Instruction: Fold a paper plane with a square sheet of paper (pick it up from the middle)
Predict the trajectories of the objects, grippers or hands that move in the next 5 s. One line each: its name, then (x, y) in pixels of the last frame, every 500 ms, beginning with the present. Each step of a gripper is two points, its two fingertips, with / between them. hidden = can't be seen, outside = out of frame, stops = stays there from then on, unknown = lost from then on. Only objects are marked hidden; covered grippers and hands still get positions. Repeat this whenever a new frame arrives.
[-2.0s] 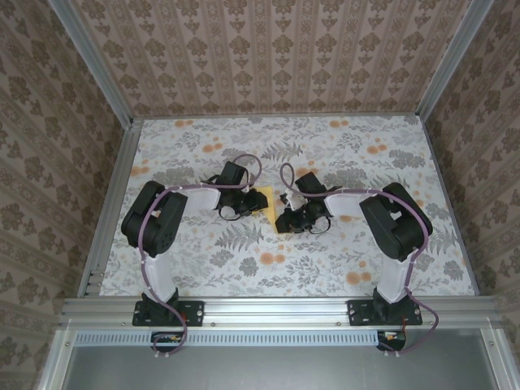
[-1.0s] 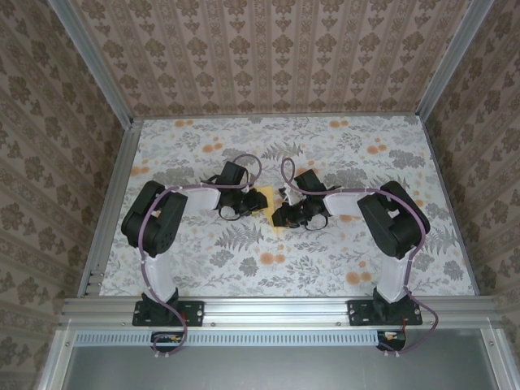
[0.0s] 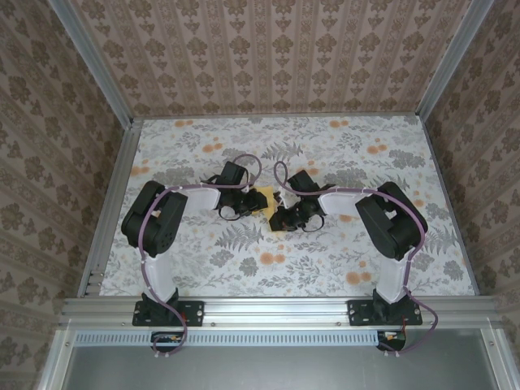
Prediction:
robot's left gripper: (261, 209)/(266, 207) (261, 209)/(266, 207) (261, 209)/(266, 207) (261, 209)/(265, 207) (261, 209)/(265, 207) (261, 209)/(265, 207) (261, 210)/(265, 207) (261, 210)/(265, 208) (261, 210)/(265, 207) (258, 206)/(264, 204) (259, 188)/(265, 187)
robot's right gripper: (270, 230)/(272, 230) (272, 232)/(274, 232) (270, 227)/(272, 227) (267, 222)/(269, 222) (268, 225)/(269, 226) (269, 228)/(270, 228) (272, 233)/(273, 233) (276, 241)/(277, 241) (269, 225)/(270, 225) (274, 227)/(274, 227) (275, 226)/(275, 226)

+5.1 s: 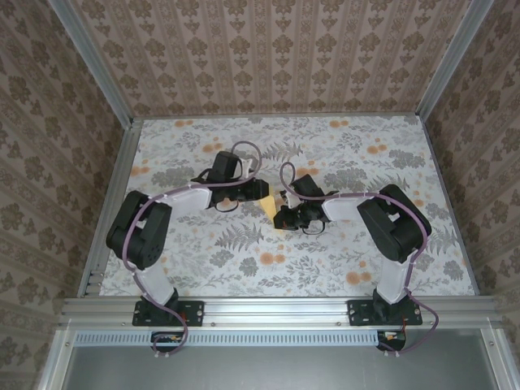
robot's left gripper: (264, 192)/(269, 191) (268, 201)/(270, 201) (265, 203)/(267, 203) (265, 201)/(267, 201) (264, 197)/(266, 197) (261, 192)/(263, 192) (251, 185)/(253, 184) (233, 178)/(239, 176) (235, 194)/(253, 190) (250, 205)/(265, 200) (258, 204)/(258, 204)
robot's right gripper: (275, 226)/(275, 226) (275, 226)/(275, 226) (275, 226)/(275, 227) (275, 226)/(275, 227) (275, 226)/(275, 227) (275, 226)/(275, 227) (275, 227)/(275, 227) (272, 219)/(277, 219) (287, 186)/(305, 186) (298, 194)/(318, 194) (298, 193)/(318, 193)

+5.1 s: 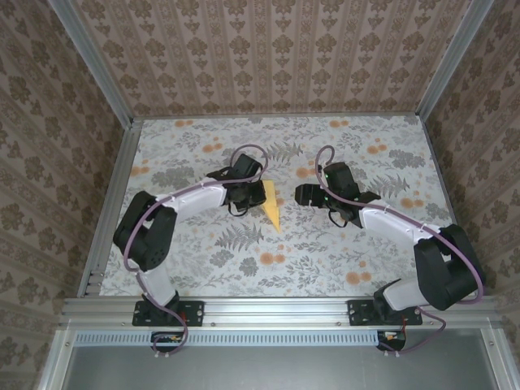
yellow paper plane: (269, 202) (286, 197) (294, 193) (288, 193) (288, 193) (288, 194) (288, 195) (288, 195) (282, 198) (280, 199) (278, 195)
robot's left gripper: (260, 200)/(260, 200) (278, 181)/(278, 181) (281, 191)/(281, 191) (274, 195)/(274, 195) (274, 196)/(274, 196) (274, 197)/(274, 197) (272, 198)/(275, 197) (247, 192)/(254, 188) (212, 200)/(229, 190) (203, 206)/(221, 194) (199, 207)/(221, 194)
robot's right gripper: (299, 193)/(319, 194) (306, 183)/(325, 188) (300, 191)/(315, 197) (287, 201)/(297, 203) (286, 203)/(297, 205) (284, 205)/(294, 206) (287, 207)/(295, 207) (290, 204)/(292, 204) (282, 204)/(283, 204) (281, 206)/(284, 206) (281, 201)/(282, 201)

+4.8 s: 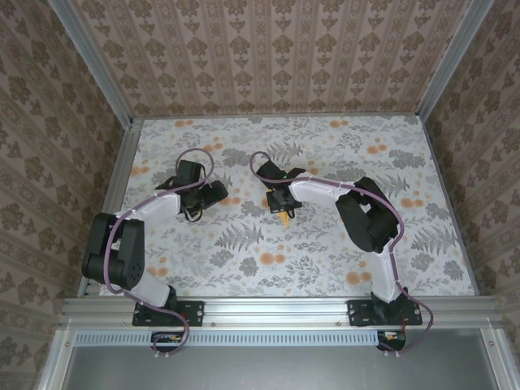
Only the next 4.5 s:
yellow paper plane: (279, 199) (276, 190) (272, 181) (270, 177) (271, 175) stops
robot's left gripper: (202, 206)/(222, 194) (194, 207)/(218, 194) (193, 208)/(217, 195) (193, 208)/(217, 195) (190, 203)/(215, 191) (153, 188)/(179, 174) (140, 202)/(168, 192) (146, 190)/(175, 186) (156, 187)/(183, 186) (159, 187)/(186, 186)
robot's right gripper: (282, 206)/(283, 205) (274, 181)/(275, 181) (274, 182)/(277, 181) (272, 182)/(278, 181) (265, 158)/(284, 156) (324, 146)/(356, 150) (378, 185)/(408, 197) (356, 178)/(385, 182) (350, 180)/(379, 182) (352, 179)/(381, 181)

